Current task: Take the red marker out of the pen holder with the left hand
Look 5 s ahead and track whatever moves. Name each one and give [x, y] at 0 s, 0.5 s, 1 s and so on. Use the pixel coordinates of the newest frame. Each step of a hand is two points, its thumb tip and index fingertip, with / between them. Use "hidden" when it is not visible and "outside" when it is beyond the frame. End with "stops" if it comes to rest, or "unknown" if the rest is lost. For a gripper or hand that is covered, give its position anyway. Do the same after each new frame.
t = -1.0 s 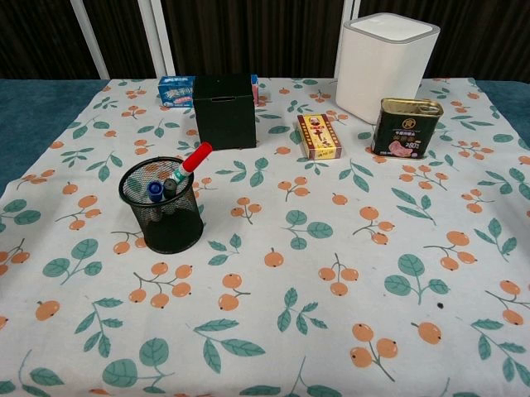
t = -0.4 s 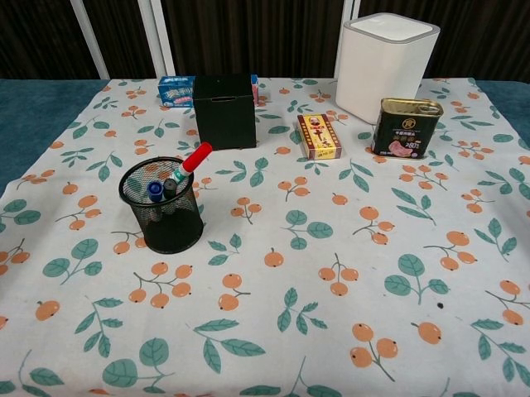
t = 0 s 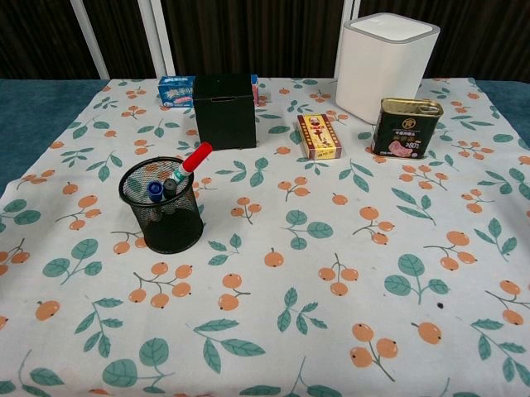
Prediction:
red-capped marker: [177, 177] [177, 177] [177, 177] [177, 177] [177, 177] [177, 177] [177, 179] [180, 164] [143, 87] [85, 56] [94, 109]
left robot hand: outside outside [11, 86]/[43, 41] [128, 109]/[150, 88] [172, 152]/[189, 124] [189, 169]/[201, 145] [186, 167]/[195, 151] [184, 148]/[192, 128] [135, 59]/[143, 45] [68, 24]/[75, 11] [87, 94]/[87, 65]

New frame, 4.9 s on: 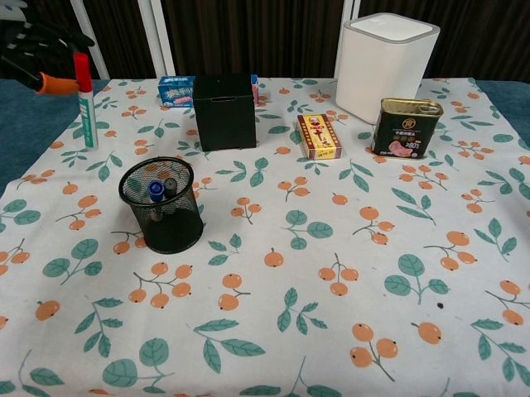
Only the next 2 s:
red-capped marker: [86, 102] [123, 141] [177, 183] [178, 190] [178, 190]
left robot hand: [79, 86]/[78, 55] [118, 127]/[122, 101] [143, 151]/[158, 112] [72, 74]/[88, 17] outside

